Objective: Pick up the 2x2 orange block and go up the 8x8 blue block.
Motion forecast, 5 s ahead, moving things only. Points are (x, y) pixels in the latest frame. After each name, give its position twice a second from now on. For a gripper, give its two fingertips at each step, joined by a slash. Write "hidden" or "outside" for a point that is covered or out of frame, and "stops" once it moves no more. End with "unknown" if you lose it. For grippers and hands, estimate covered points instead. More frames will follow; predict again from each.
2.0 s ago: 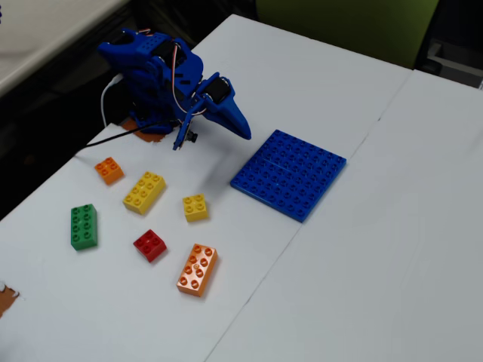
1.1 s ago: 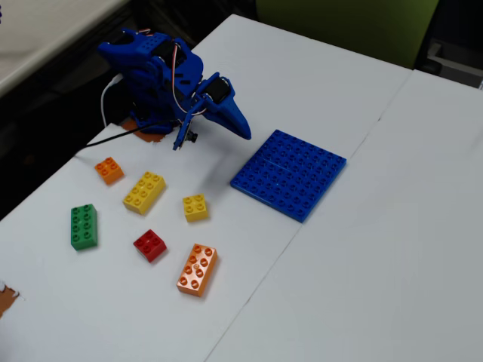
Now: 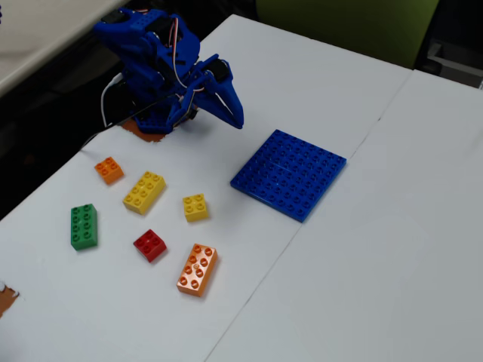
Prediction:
gripper: (245, 130)/(245, 130) (197, 112)/(197, 112) (156, 119)/(157, 118) (117, 130)/(124, 127) (94, 143)/(103, 138) (96, 158)/(112, 149) (102, 174)/(120, 166) (103, 182)/(122, 172) (104, 181)/(123, 171) (105, 181)/(117, 175) (108, 171)/(120, 165)

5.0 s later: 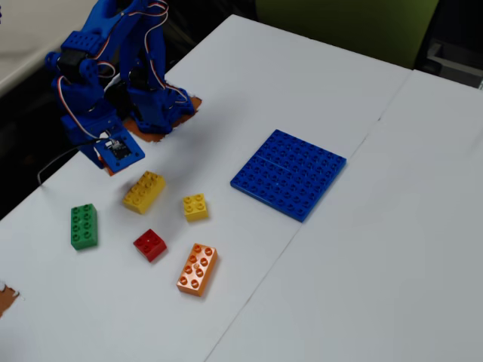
small orange 2x2 block: (113, 162) (137, 130) (180, 121) (217, 127) (254, 133) (291, 139) (294, 139) (291, 135) (289, 131) stops
gripper: (108, 171)/(120, 165) (128, 137)/(141, 131) (171, 129)/(184, 122) (237, 130)/(249, 122) (271, 141)/(281, 132) (282, 149)/(291, 140) (285, 149)/(294, 140) (281, 141)/(291, 133) stops

